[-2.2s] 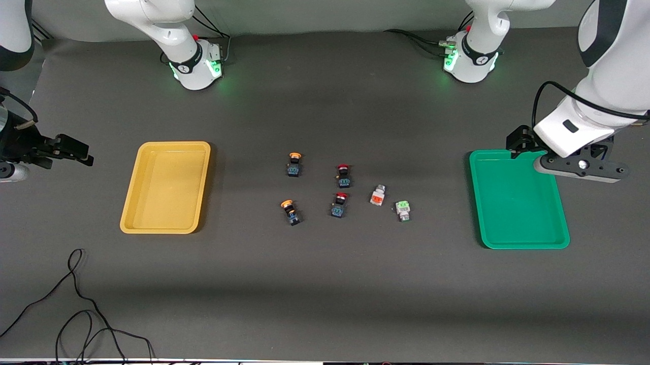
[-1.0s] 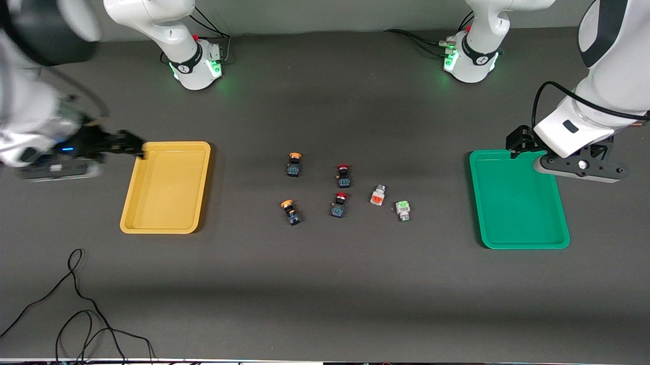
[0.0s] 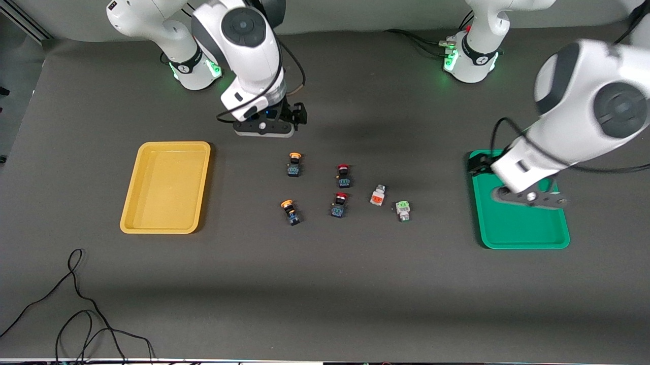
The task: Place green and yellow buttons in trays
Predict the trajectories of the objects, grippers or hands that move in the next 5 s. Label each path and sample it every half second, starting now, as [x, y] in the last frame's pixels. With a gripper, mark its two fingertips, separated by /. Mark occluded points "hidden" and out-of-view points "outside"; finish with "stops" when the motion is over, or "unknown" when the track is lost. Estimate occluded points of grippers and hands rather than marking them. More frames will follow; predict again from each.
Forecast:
yellow-capped black button: [294, 164] [294, 164] [294, 164] [294, 164] [282, 165] [225, 172] [146, 182] [128, 187] [146, 191] stops
green and white button: [402, 210] [402, 210] hidden hidden hidden [431, 186] [523, 174] [568, 183] [544, 186] [531, 186] [526, 187]
robot's left gripper: [474, 174]/[511, 178] [420, 197]/[451, 199] [394, 206]/[422, 207] [391, 205]/[417, 205] [395, 206]/[407, 206] [427, 182]/[441, 181] [528, 163]/[546, 164] [564, 175]/[579, 178] [536, 179]/[549, 182] [526, 181]/[538, 183] [520, 181]/[540, 182]
robot's right gripper: [262, 127]/[295, 129] [269, 149]/[297, 150] [280, 168]/[305, 169] [286, 173]/[302, 173] [285, 169]/[296, 170] [215, 182]/[228, 181] [129, 194]/[143, 191] [124, 196]/[136, 193] [139, 200]/[154, 197] [126, 211]/[152, 204] [143, 218]/[174, 211]

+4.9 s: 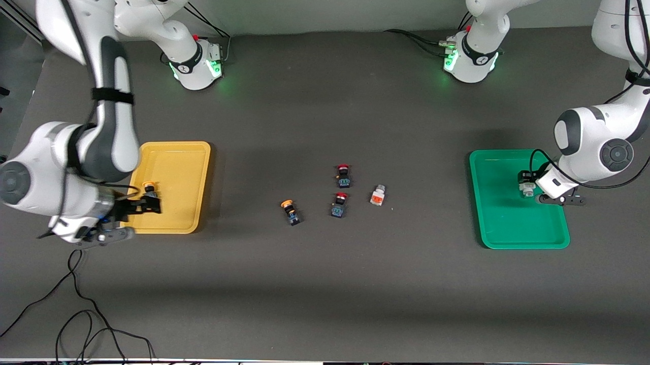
yellow-capped black button: [290, 212] [290, 212] [290, 212] [290, 212] [290, 212] [277, 199] [211, 195] [163, 200] [170, 199] [180, 198] [182, 197]
orange and white button: [378, 195] [378, 195] [378, 195] [378, 195] hidden hidden hidden hidden [490, 172] [538, 190] [515, 194]
robot's left gripper: [521, 181]/[536, 182] [526, 172]/[557, 174] [482, 155]/[519, 156] [377, 185]/[408, 181] [359, 193]/[385, 193] [363, 193]/[385, 193] [373, 192]/[383, 192] [410, 168]/[423, 167] [512, 165]/[526, 167] [536, 179]/[549, 182] [508, 188]/[520, 191]
robot's right gripper: [128, 218]/[158, 210] [214, 210]/[245, 203] [266, 212]/[294, 205] [277, 220]/[301, 214] [285, 219]/[294, 217] [268, 208]/[279, 205] [204, 207]/[215, 206] [153, 207]/[164, 206] [168, 201]/[177, 200] [170, 203]/[185, 200] [157, 207]/[184, 202]

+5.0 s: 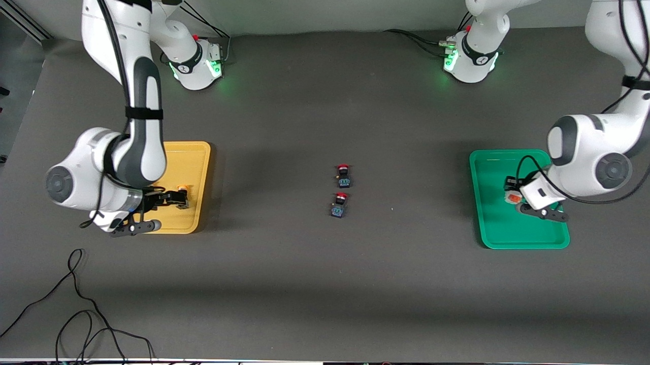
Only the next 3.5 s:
robot's left gripper: [507, 188]/[519, 191] [498, 189]/[509, 191] [495, 188]/[514, 192] [521, 177]/[553, 182] [565, 135]/[610, 141] [553, 138]/[597, 143] [551, 139]/[595, 145] [546, 145]/[591, 151]
robot's right gripper: [157, 207]/[183, 202] [142, 202]/[172, 196] [119, 187]/[155, 180] [83, 174]/[123, 167] [56, 170]/[94, 163] [49, 161]/[86, 157] [44, 161]/[83, 157] [43, 161]/[83, 158]

